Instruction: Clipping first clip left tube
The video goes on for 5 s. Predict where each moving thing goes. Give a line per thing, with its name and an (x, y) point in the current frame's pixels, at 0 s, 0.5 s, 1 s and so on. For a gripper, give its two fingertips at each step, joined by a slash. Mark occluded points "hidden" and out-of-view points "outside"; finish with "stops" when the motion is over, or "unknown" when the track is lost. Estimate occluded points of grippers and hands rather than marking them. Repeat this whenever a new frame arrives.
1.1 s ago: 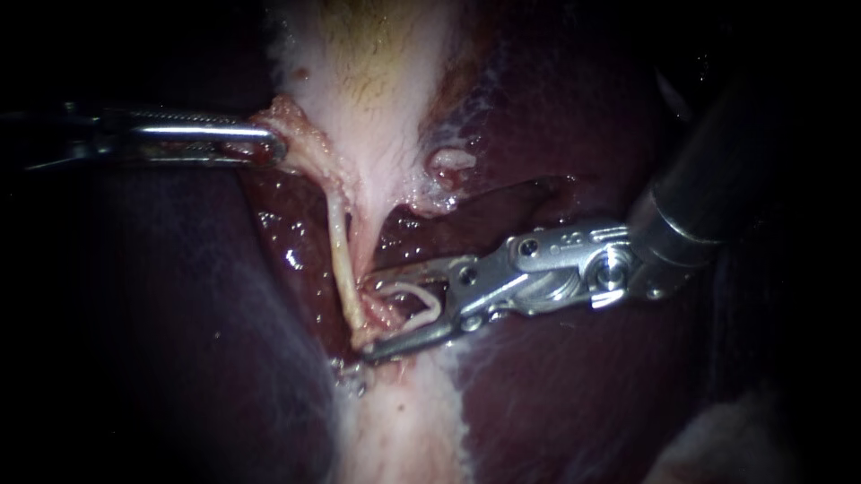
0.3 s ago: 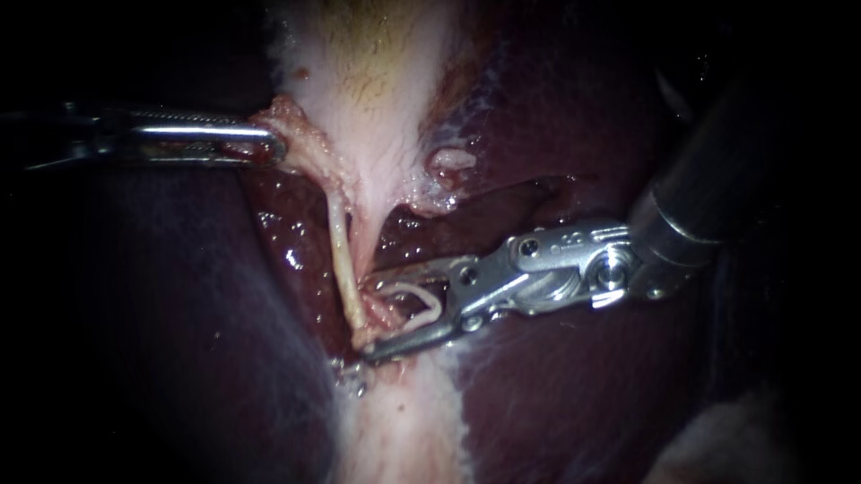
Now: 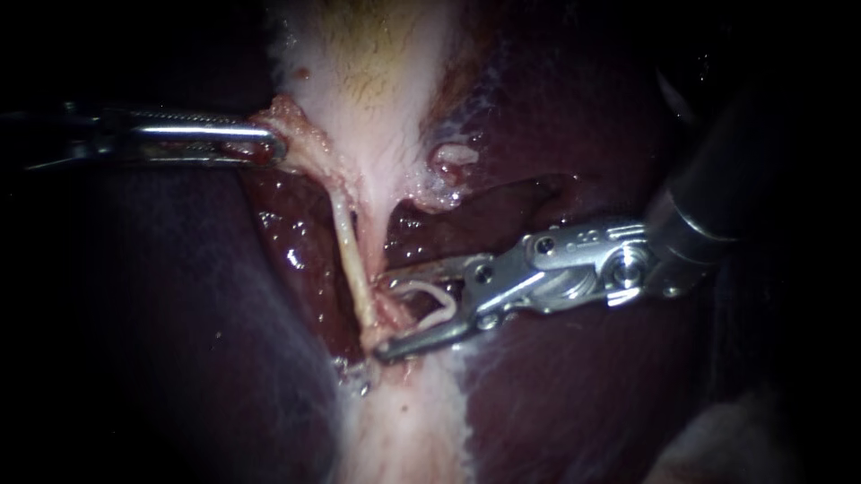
white surgical clip: (424, 307) (461, 300) (483, 302) (457, 305) (437, 299) (429, 290) (414, 294) (398, 302) (381, 311) (368, 358) (361, 371)
pale yellowish tube: (351, 265) (365, 262) (363, 261) (362, 261) (362, 261) (360, 259) (359, 259) (359, 260) (359, 261) (352, 280) (348, 287)
pink tube: (377, 269) (401, 269) (406, 269) (404, 269) (405, 269) (406, 266) (407, 265) (407, 265) (408, 265) (404, 278) (404, 283)
right gripper: (373, 284)/(377, 352) (408, 274)/(416, 346) (430, 278)/(436, 351) (402, 282)/(407, 357) (387, 274)/(385, 346) (384, 265)/(379, 332) (371, 271)/(366, 337) (356, 281)/(350, 346) (340, 290)/(335, 355) (319, 336)/(325, 404) (307, 352)/(318, 421)

